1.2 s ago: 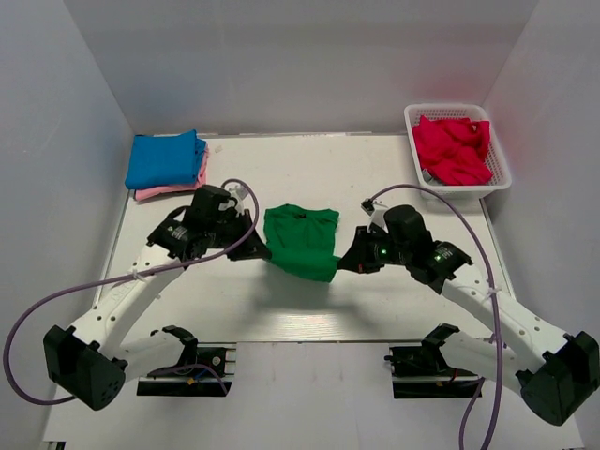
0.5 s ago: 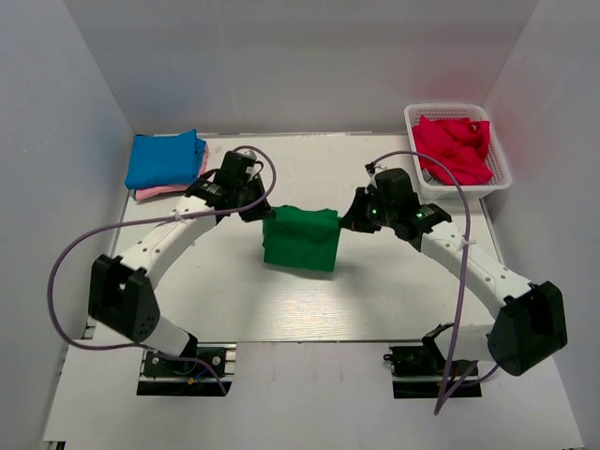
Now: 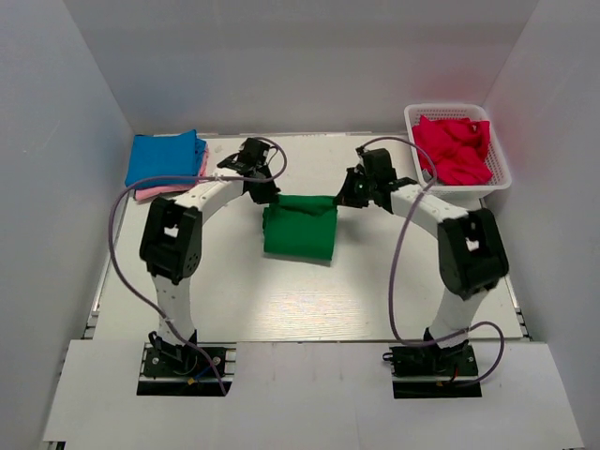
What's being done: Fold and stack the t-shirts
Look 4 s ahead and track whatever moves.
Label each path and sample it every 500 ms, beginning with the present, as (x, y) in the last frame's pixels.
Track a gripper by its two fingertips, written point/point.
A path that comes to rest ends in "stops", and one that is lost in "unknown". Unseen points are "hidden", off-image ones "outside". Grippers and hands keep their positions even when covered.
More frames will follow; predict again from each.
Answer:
green t-shirt: (300, 227) (300, 227) (301, 227) (295, 223) (251, 187) (204, 149) (179, 138) (168, 143) (166, 148)
robot's left gripper: (274, 200)/(276, 199) (261, 219)/(286, 211) (265, 227)/(289, 221) (280, 218)/(280, 218) (236, 163)/(237, 163) (182, 121)/(183, 122) (155, 116)/(156, 116) (128, 141)/(156, 140) (176, 146)/(207, 135)
robot's right gripper: (335, 201)/(335, 201) (324, 209)/(346, 213) (330, 217)/(351, 221) (336, 212)/(359, 217) (342, 211)/(366, 216) (336, 201)/(360, 206) (330, 199)/(353, 204) (330, 198)/(353, 203) (350, 213)/(374, 219)

